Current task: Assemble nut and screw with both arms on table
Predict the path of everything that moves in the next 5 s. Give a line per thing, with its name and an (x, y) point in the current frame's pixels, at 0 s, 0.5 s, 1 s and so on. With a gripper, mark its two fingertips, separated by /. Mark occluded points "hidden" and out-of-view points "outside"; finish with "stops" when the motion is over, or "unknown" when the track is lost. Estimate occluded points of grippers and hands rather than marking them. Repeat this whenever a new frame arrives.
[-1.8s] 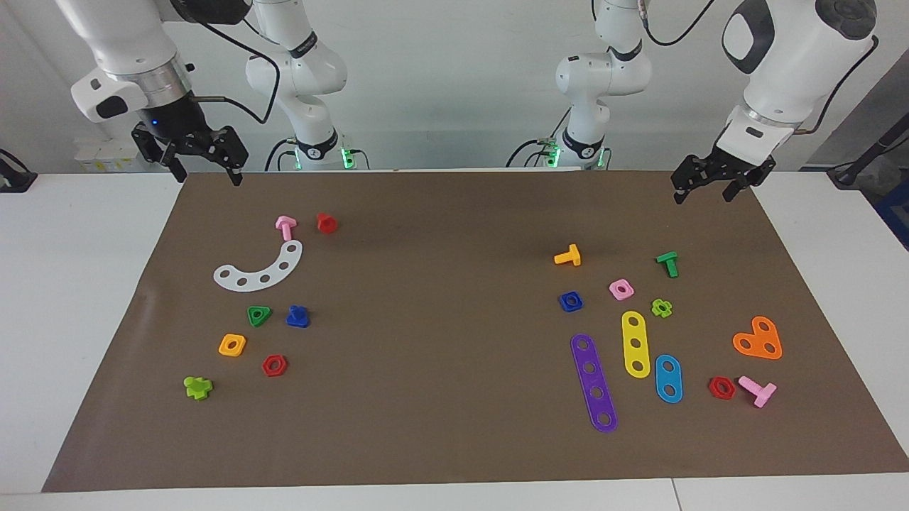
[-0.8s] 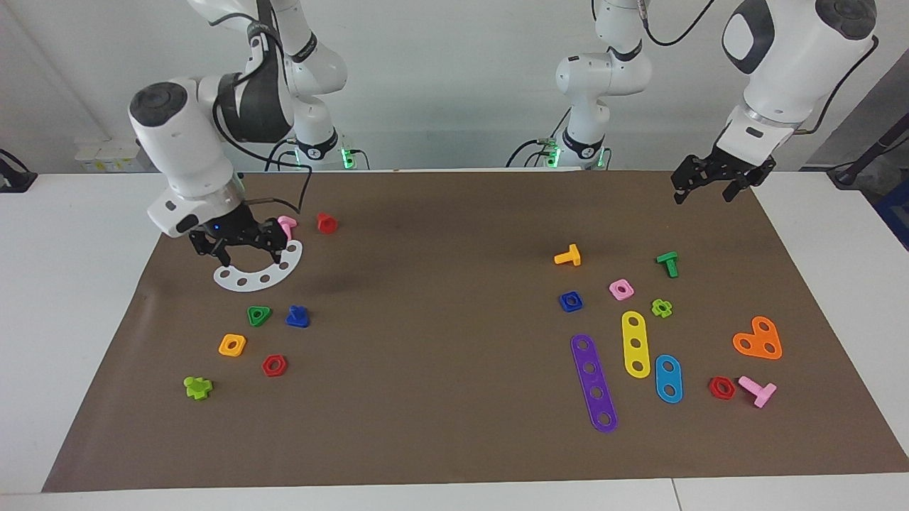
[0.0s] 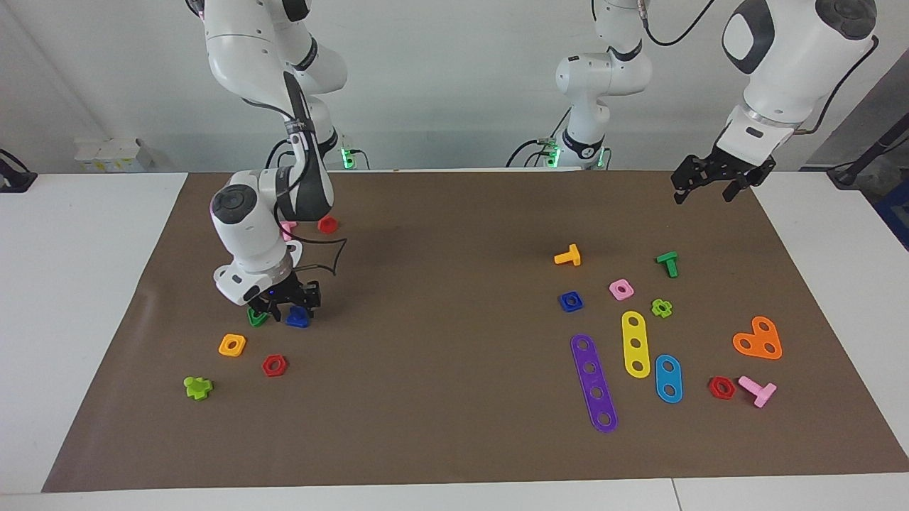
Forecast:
blue screw: (298, 317) (298, 317) (298, 317) (298, 317) (312, 317) (393, 306) (437, 300) (456, 302) stops
robot's left gripper: (681, 199)/(727, 197) (681, 199)/(727, 197) (681, 199)/(727, 197) (681, 199)/(727, 197) (681, 199)/(727, 197) (681, 199)/(727, 197) (680, 200)/(726, 197) (681, 198)/(727, 195) (679, 198)/(724, 197) (663, 205)/(704, 206) (610, 254)/(644, 250)
robot's right gripper: (280, 318)/(309, 315) (285, 319)/(307, 316) (287, 319)/(305, 317) (292, 319)/(300, 318) (301, 319)/(310, 318) (400, 304)/(409, 304) (445, 302)/(452, 302) (445, 302)/(466, 303) (377, 276)/(420, 280) (260, 246)/(305, 251) (194, 199)/(241, 204)

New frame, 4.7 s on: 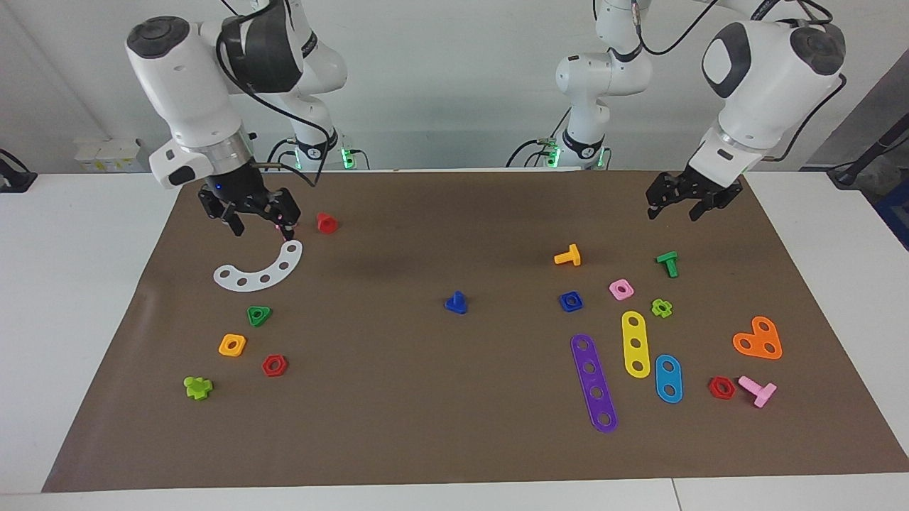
blue square nut: (571, 301) (571, 301) (571, 301) (571, 302) (571, 302) (570, 302) (564, 305) (540, 311) (505, 309) (474, 303) (462, 296)
robot's left gripper: (646, 222)/(684, 222) (593, 275)/(625, 270) (571, 293)/(598, 285) (561, 302)/(585, 295) (559, 303)/(581, 296) (558, 302)/(577, 297) (560, 304)/(576, 299) (544, 314)/(562, 310) (483, 306)/(502, 302) (456, 300)/(476, 298) (452, 295)/(471, 292)
robot's right gripper: (228, 223)/(274, 227) (171, 178)/(221, 184) (176, 177)/(226, 183) (182, 179)/(232, 184) (198, 179)/(247, 185) stops

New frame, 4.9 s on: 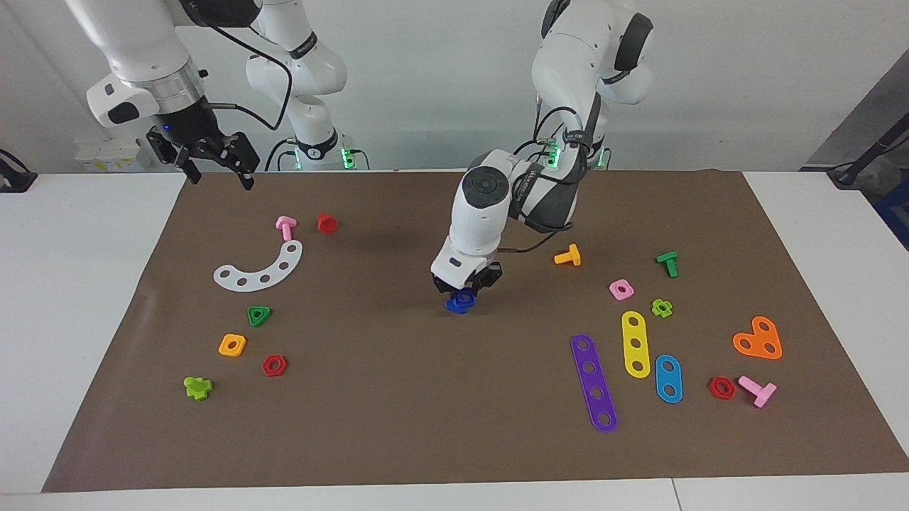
robot's left gripper: (453, 296)/(472, 294) (449, 293)/(468, 290) (448, 292)/(467, 289) (447, 294)/(465, 292) (438, 295)/(473, 290) (457, 297)/(493, 289) (571, 300)/(608, 286) (639, 269)/(678, 261) (674, 222)/(716, 216) (675, 204)/(719, 199) (672, 202)/(716, 201)

